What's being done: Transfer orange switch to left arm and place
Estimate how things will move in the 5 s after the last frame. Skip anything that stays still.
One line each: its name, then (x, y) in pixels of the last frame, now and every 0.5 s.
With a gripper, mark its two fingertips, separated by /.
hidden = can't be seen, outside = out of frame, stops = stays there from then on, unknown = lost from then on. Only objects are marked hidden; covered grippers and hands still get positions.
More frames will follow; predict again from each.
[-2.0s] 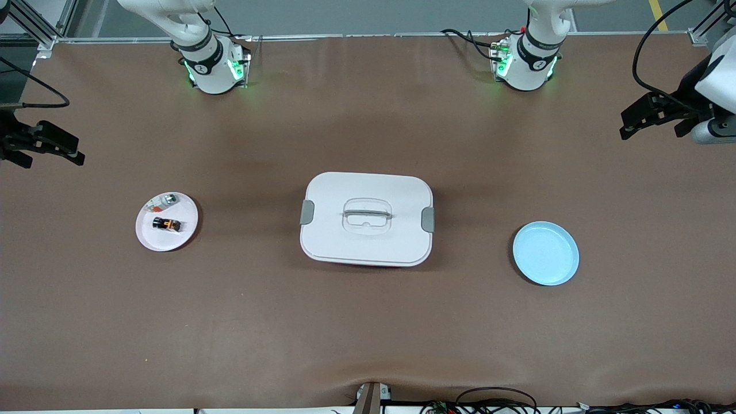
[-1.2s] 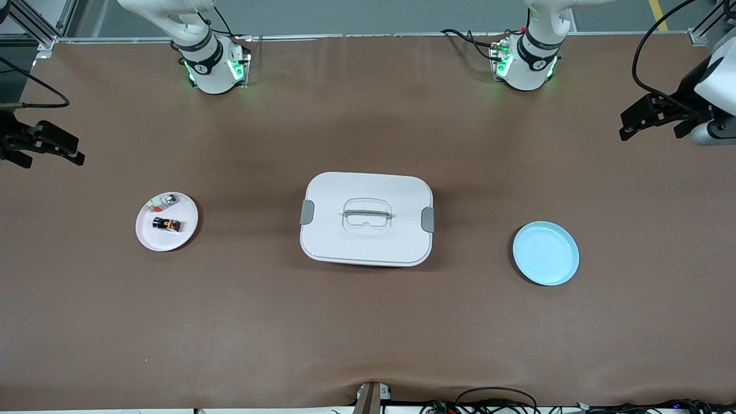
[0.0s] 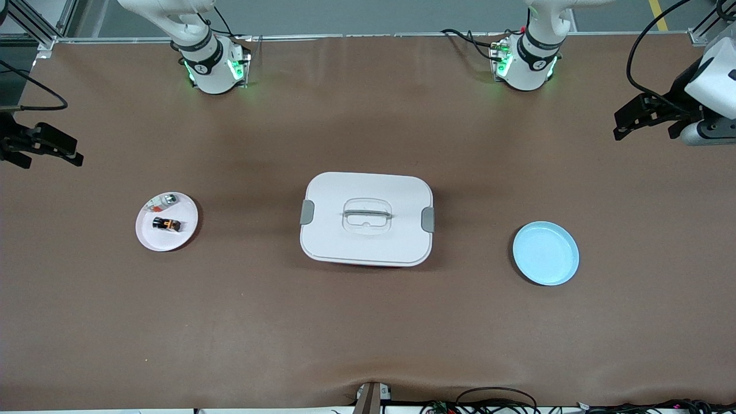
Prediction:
robot's right gripper: (32, 164)/(80, 162) (61, 185)/(105, 187) (103, 203)/(140, 208) (126, 215)/(159, 219) (135, 217)/(166, 221) (142, 217)/(173, 221) (145, 223)/(175, 227) (149, 222)/(178, 227) (151, 222)/(178, 226) (155, 222)/(176, 225) (146, 214)/(169, 217)

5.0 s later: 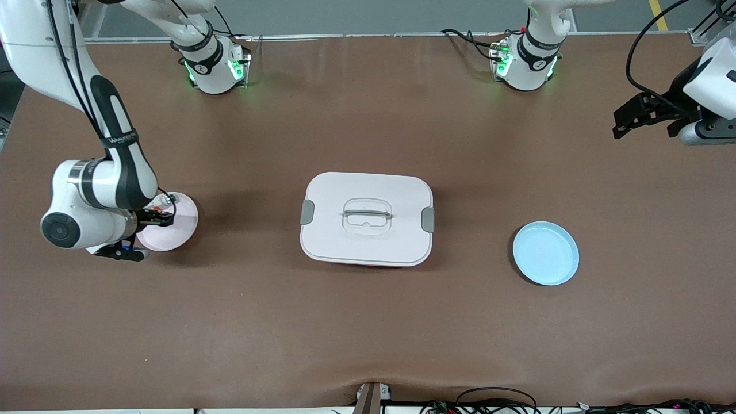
orange and black switch: (161, 219) (168, 195) (218, 168) (288, 143) (355, 129) (389, 131) (414, 133) (421, 132) stops
robot's left gripper: (616, 135)/(666, 134) (615, 139)/(665, 137) (610, 139)/(659, 138) (586, 155)/(629, 158) (539, 148)/(577, 157) (475, 144)/(511, 151) (424, 139)/(457, 144) (418, 131)/(449, 137) (418, 127)/(445, 132) (417, 130)/(442, 136) (415, 131)/(438, 137)
robot's right gripper: (144, 213)/(167, 216) (143, 186)/(169, 192) (193, 153)/(217, 166) (274, 121)/(295, 141) (349, 110)/(364, 135) (386, 112)/(396, 140) (419, 115)/(424, 144) (424, 116)/(429, 145) stops

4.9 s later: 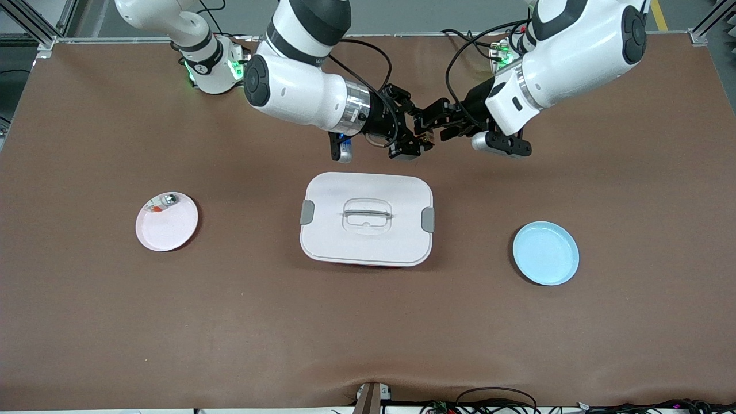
orange and black switch: (422, 132) (422, 132) (422, 132) (422, 132) (427, 133) (459, 145) (503, 161) (544, 187) (558, 214) (557, 229) (557, 238)
robot's left gripper: (414, 131)/(438, 137) (412, 133)/(435, 139) (409, 139)/(424, 143) (409, 139)/(423, 143) (415, 137)/(429, 143) (444, 144)/(458, 150) (494, 159)/(509, 169) (538, 179)/(550, 193) (546, 204)/(553, 220) (558, 227)/(560, 243) (549, 234)/(551, 249)
robot's right gripper: (424, 116)/(429, 146) (424, 116)/(429, 146) (424, 116)/(429, 146) (425, 116)/(430, 146) (427, 115)/(432, 145) (421, 114)/(427, 154) (406, 115)/(418, 152) (326, 124)/(349, 153) (251, 149)/(281, 165) (173, 177)/(206, 181) (136, 185)/(171, 185)

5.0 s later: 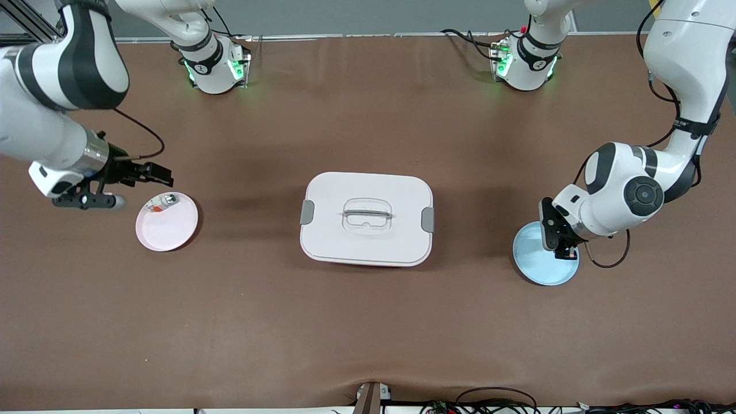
robot's left gripper: (548, 234)/(550, 249) (552, 238)/(553, 252) (546, 243)/(547, 257) (543, 244)/(544, 258) (541, 246)/(542, 259) (541, 245)/(542, 260) (549, 240)/(556, 270) (551, 237)/(568, 267) (557, 219)/(590, 243) (554, 213)/(596, 223) (559, 213)/(604, 216)
robot's right gripper: (134, 182)/(170, 182) (113, 155)/(151, 154) (90, 140)/(131, 140) (61, 131)/(104, 132) (57, 151)/(101, 153) (44, 156)/(89, 159) (56, 157)/(99, 159) (55, 150)/(99, 152) stops

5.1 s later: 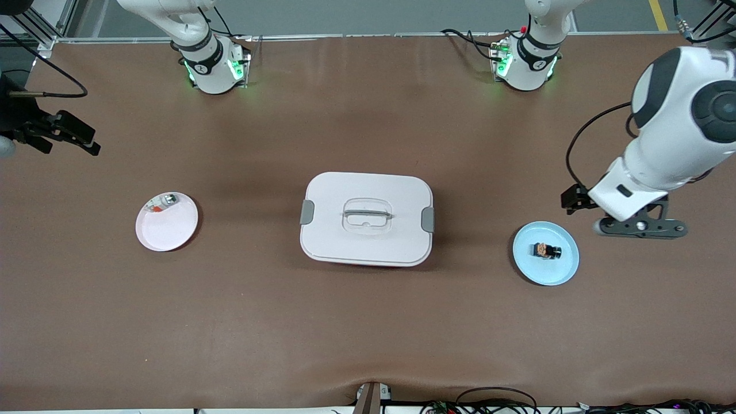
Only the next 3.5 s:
robot's left gripper: (568, 212)/(614, 214) (603, 204)/(653, 203) (610, 188)/(661, 184) (629, 155)/(681, 152) (632, 141)/(684, 138) (629, 141)/(681, 138) (624, 138)/(675, 136) (625, 133)/(675, 131)

